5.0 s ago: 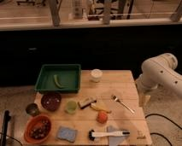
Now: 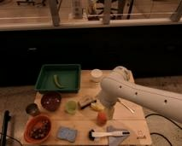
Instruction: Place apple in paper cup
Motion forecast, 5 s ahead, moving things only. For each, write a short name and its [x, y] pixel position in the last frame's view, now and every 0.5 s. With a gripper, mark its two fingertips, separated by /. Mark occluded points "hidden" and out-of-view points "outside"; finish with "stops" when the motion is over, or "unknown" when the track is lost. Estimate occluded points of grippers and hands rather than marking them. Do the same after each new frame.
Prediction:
red apple: [102, 117] [102, 117] [102, 117] [102, 117] [102, 117] [102, 117] [102, 117] [103, 118] [105, 119] [112, 116] [117, 109]
robot gripper: [109, 118]/[97, 98] [105, 120]/[92, 99] [101, 121]/[89, 100] [101, 123]/[91, 101] [104, 125]/[95, 104] [107, 127]/[97, 106] [107, 128]/[97, 109] [106, 127]/[100, 113] [108, 126]/[102, 113] [115, 123]/[109, 110] [120, 116]/[113, 102]

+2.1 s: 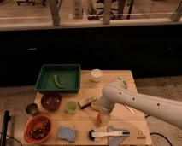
red apple: [102, 117] [102, 117] [102, 117] [103, 118] [107, 118] [113, 114] [117, 108] [115, 104] [114, 101] [112, 97] [110, 94]
robot gripper: [104, 126]/[96, 105] [107, 127]/[97, 107] [107, 128]/[98, 110] [106, 127]/[100, 113] [109, 126]/[103, 113] [116, 122]/[109, 108] [120, 116]/[113, 102] [118, 112]/[111, 98] [117, 109]/[110, 95] [115, 105]/[108, 92] [113, 102]/[107, 88]

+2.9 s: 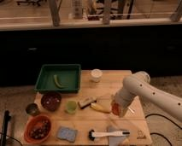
red apple: [117, 109] [115, 105] [114, 102] [112, 98] [111, 95] [109, 91] [108, 88] [106, 84] [105, 81] [103, 77] [102, 74]
robot gripper: [120, 116]/[113, 102] [119, 113]/[111, 99] [117, 109]/[110, 96] [115, 106]/[109, 92] [114, 102]/[107, 89] [112, 99]/[106, 85] [111, 95]/[104, 82] [109, 92]/[103, 79] [107, 88]/[101, 75] [106, 85]/[100, 72] [104, 81]/[98, 69]

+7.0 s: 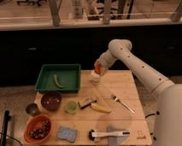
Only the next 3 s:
red apple: [99, 68] [98, 67] [98, 66] [97, 69] [97, 75] stops
robot gripper: [102, 75]/[95, 64] [101, 74]/[95, 63] [101, 73]/[94, 62] [102, 73]/[93, 59] [104, 74]/[92, 57] [105, 73]/[93, 57] [105, 73]/[93, 57]

